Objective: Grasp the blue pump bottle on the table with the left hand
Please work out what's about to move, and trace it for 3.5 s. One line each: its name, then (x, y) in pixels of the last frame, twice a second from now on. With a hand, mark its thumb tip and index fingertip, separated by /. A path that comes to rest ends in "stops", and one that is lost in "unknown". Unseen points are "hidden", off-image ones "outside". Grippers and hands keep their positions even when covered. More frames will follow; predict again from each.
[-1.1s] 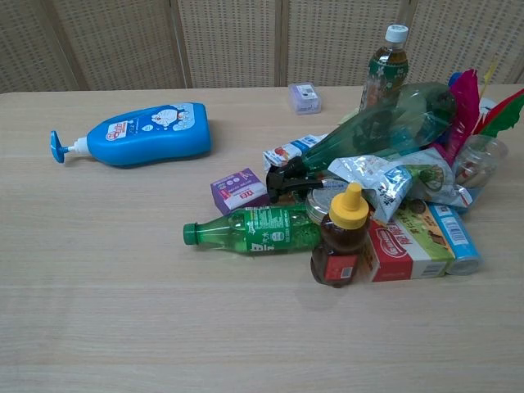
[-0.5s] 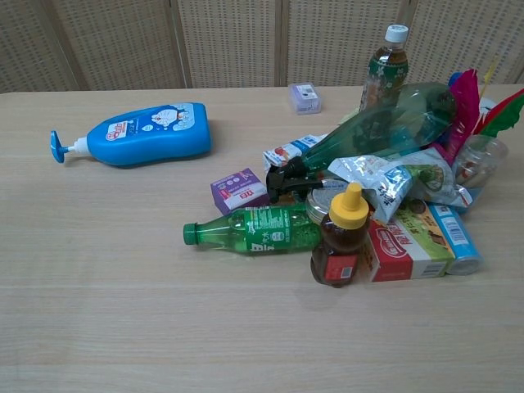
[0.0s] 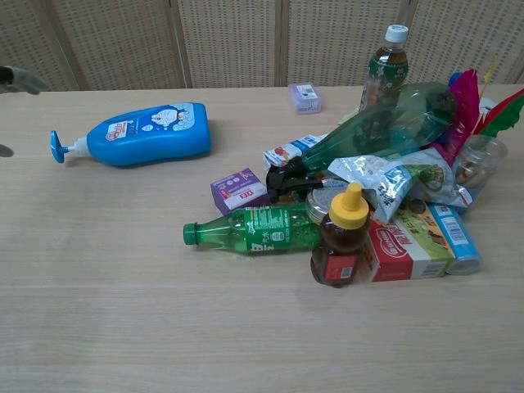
blue pump bottle: (139, 135) (139, 135) (139, 134) (147, 135) (154, 145) (141, 160) (125, 101) hidden
five-fingered robot hand: (11, 153)/(47, 88) (111, 156)/(133, 102) (143, 160)/(155, 108) (146, 166)/(159, 109) (142, 179)/(166, 119) (124, 192)/(157, 132) (105, 140)/(138, 68) outside

